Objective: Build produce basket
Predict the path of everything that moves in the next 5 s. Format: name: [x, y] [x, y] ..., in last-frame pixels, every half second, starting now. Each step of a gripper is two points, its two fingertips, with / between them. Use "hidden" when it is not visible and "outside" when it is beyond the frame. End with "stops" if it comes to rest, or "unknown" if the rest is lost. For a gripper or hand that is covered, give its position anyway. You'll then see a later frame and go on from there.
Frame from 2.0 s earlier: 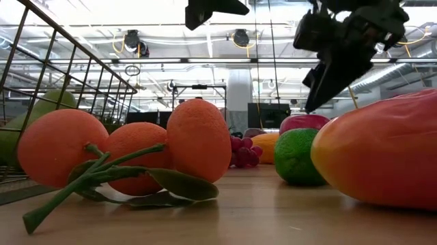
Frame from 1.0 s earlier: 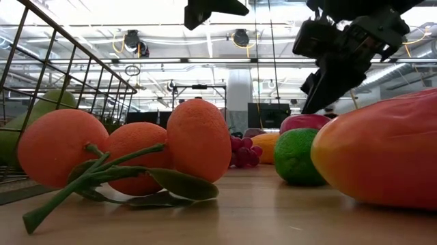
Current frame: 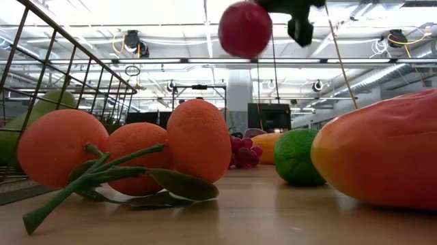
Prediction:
red apple: [245, 29] [253, 0] hidden hidden hidden hidden hidden hidden hidden hidden hidden
robot's right gripper: [256, 5]/[256, 6] outside outside outside outside outside outside outside outside outside outside

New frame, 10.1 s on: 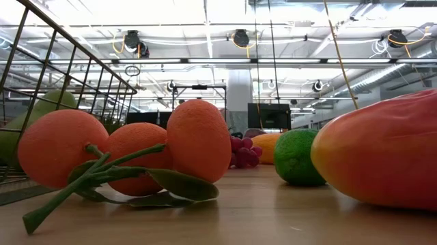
red apple: hidden [0, 97] [0, 124] [0, 132] stops
robot's left gripper: outside [1, 31]/outside [8, 31]/outside outside outside outside [189, 32]/outside [172, 45]/[178, 12] [150, 39]/[150, 5] [144, 33]/[149, 0] [144, 33]/[148, 0]
robot's right gripper: outside outside outside outside outside outside outside [251, 5]/[257, 19] [250, 57]/[256, 64] [253, 106]/[259, 109] [257, 135]/[262, 135]

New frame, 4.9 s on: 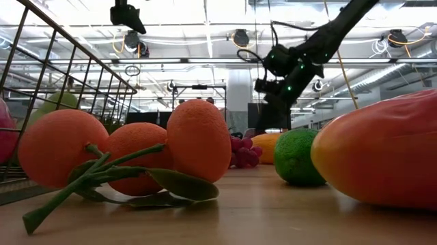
dark red plum: [255, 141] [252, 141] [249, 140] [244, 120] [238, 100] [225, 76] [218, 55] [227, 35] [233, 18] [236, 8] [238, 4]
robot's left gripper: [144, 33]/[149, 0] [144, 33]/[149, 1] [145, 36]/[151, 8] [157, 33]/[166, 7] [169, 32]/[179, 9] [176, 25]/outside [172, 28]/[184, 10] [177, 23]/outside [172, 4]/outside outside outside
robot's right gripper: [258, 130]/[263, 130] [258, 145]/[261, 144] [256, 145]/[259, 145] [245, 120]/[253, 127] [239, 92]/[247, 109] [228, 64]/[234, 92] [220, 41]/[224, 71] [229, 24]/[232, 52] [236, 2]/[236, 33] outside/[237, 23] outside/[238, 22]

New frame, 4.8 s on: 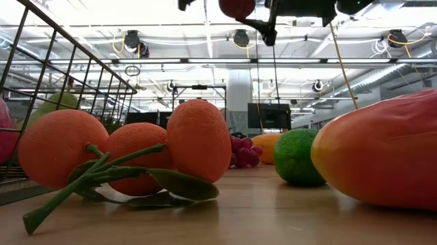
dark red plum: [237, 3] [240, 4] [244, 0] [244, 1] [244, 3] [245, 4] [245, 6] [245, 7] [245, 9] stops
robot's left gripper: outside outside outside [231, 3]/outside [234, 8]/outside [235, 4]/outside [237, 1]/outside [238, 6]/outside [238, 7]/outside [240, 3]/[240, 0] [240, 3]/[240, 2]
robot's right gripper: outside/[237, 19] outside/[241, 20] outside/[245, 16] outside/[245, 16] outside/[245, 19] outside/[245, 20] outside/[246, 21] outside/[246, 23] stops

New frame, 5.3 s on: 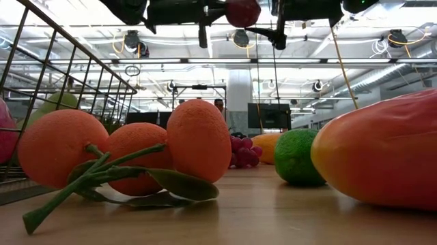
robot's left gripper: [236, 6]/[236, 5] outside outside outside outside outside outside outside outside outside outside
robot's right gripper: outside/[247, 27] outside/[255, 22] outside/[255, 22] outside outside outside outside stops

